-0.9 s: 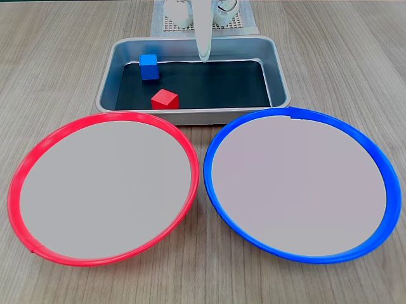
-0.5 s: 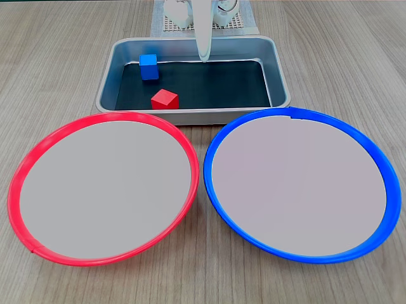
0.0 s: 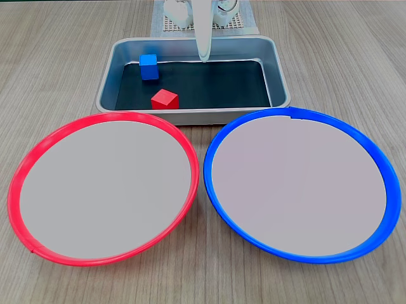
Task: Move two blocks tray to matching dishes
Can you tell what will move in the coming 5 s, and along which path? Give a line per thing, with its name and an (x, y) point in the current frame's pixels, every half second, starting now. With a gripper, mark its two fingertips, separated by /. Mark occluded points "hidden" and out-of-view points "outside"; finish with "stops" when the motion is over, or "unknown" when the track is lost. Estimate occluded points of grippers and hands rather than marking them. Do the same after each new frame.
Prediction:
red cube: (165, 102) (164, 102) (164, 102) (135, 114) (115, 159) (116, 213) stops
blue cube: (149, 67) (149, 67) (149, 67) (149, 67) (149, 67) (149, 67) (149, 67) (152, 66) (157, 65) (308, 153) (308, 202)
white gripper: (204, 61)/(204, 58) (179, 79)/(192, 80) (154, 96)/(179, 103) (120, 108)/(146, 122) (96, 125)/(129, 138) (102, 122)/(146, 124) (128, 71)/(164, 69) (140, 56)/(171, 55) (145, 66)/(170, 67) (287, 149)/(332, 154) (289, 127)/(335, 136)

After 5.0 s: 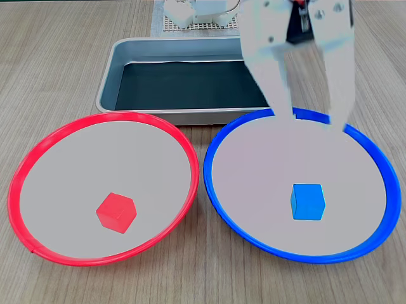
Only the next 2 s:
white gripper: (289, 127)/(335, 136) (244, 89)/(264, 90) (208, 59)/(208, 54) (207, 61)/(207, 56) (207, 62)/(206, 58)

